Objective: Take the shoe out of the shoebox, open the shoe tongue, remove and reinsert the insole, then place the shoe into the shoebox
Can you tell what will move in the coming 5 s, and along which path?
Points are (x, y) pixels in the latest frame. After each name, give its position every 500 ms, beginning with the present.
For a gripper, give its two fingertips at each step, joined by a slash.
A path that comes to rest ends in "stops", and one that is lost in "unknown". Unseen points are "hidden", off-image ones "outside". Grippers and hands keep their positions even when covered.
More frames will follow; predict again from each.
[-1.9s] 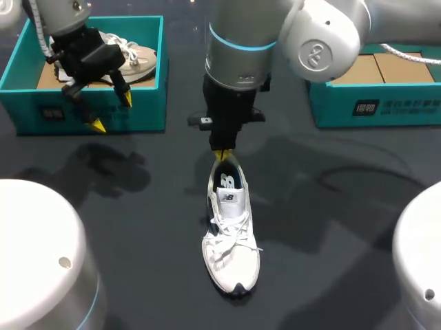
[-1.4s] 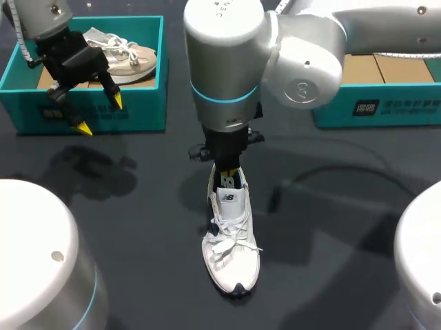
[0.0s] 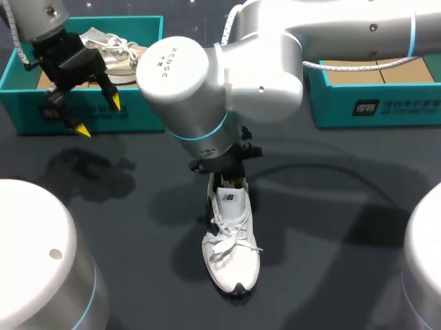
robot's right gripper: (237, 181)/(237, 181) (236, 189)/(236, 189) (232, 186)/(232, 186) (233, 194)/(233, 194) (228, 180)/(228, 180) (223, 189)/(223, 189) (229, 189)/(229, 189) (231, 196)/(231, 196) (234, 200)/(234, 200) (229, 196)/(240, 194) (220, 195)/(234, 193)

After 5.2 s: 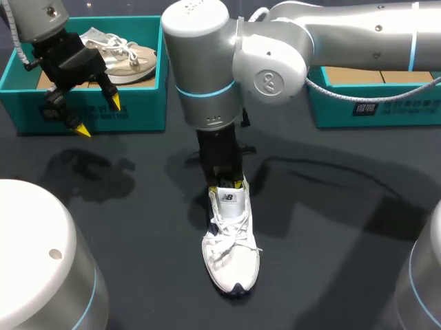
robot's right gripper: (218, 193)/(232, 191) (221, 192)/(234, 190) (222, 198)/(237, 196) (214, 204)/(239, 200) (206, 207)/(245, 200) (205, 209)/(243, 202) (210, 221)/(244, 215) (224, 227)/(239, 225) (224, 209)/(236, 207) (225, 201)/(234, 199) (224, 200)/(233, 198)

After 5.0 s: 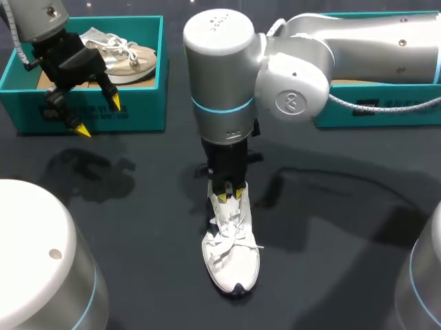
white New Balance sneaker: (231, 228) (231, 228) (231, 228) (231, 228) (231, 228) (231, 228) (231, 228) (230, 227) (232, 220) (264, 193) (296, 155)
robot's right gripper: (224, 200)/(233, 198) (219, 187)/(234, 177) (206, 194)/(225, 161) (220, 178)/(219, 143) (228, 173)/(222, 144) (230, 175)/(226, 151) (227, 180)/(225, 161) (224, 177)/(224, 170) (227, 171)/(227, 166) (253, 134)/(252, 129) (267, 113)/(265, 107)

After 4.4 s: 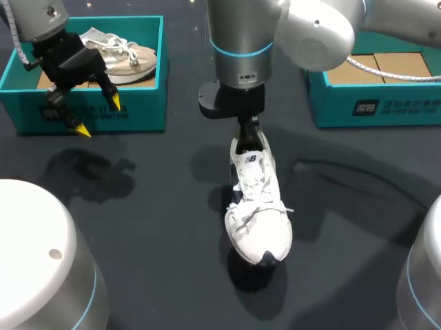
white New Balance sneaker: (257, 200) (290, 163) (322, 126) (347, 97) (376, 72) (427, 47) (439, 38) (440, 24) (432, 20) (422, 20) (412, 20)
robot's right gripper: (246, 144)/(245, 139) (266, 113)/(264, 107) (294, 87)/(292, 82) (328, 29)/(326, 25) (347, 27)/(345, 23) outside outside outside outside outside outside

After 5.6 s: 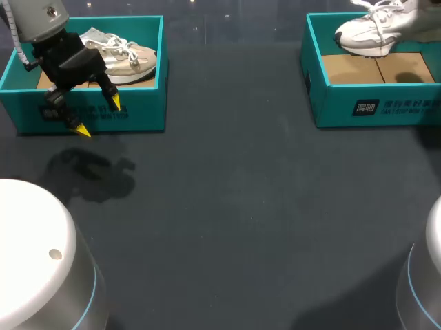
white New Balance sneaker: (394, 25) (393, 42) (391, 51) (389, 62) (388, 74) (386, 82) (386, 87) stops
robot's right gripper: outside outside outside outside outside (437, 80)/outside (432, 89)/(438, 88) (423, 90)/outside (418, 76)/outside (419, 48)/outside (425, 32)/outside

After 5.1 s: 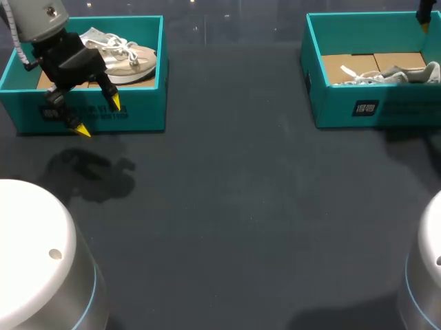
beige sneaker: (103, 58) (103, 58) (103, 58) (103, 58) (103, 58) (103, 58) (103, 58) (103, 58) (103, 58) (103, 55) (98, 48)
robot's left gripper: (114, 112)/(89, 136) (112, 108)/(86, 132) (79, 63)/(45, 81) (63, 42)/(26, 49) (60, 33)/(24, 37) (63, 33)/(31, 35) (70, 42)/(39, 43) (70, 51)/(42, 51) (68, 58)/(45, 58) (57, 60)/(51, 60) (51, 53)/(46, 53)

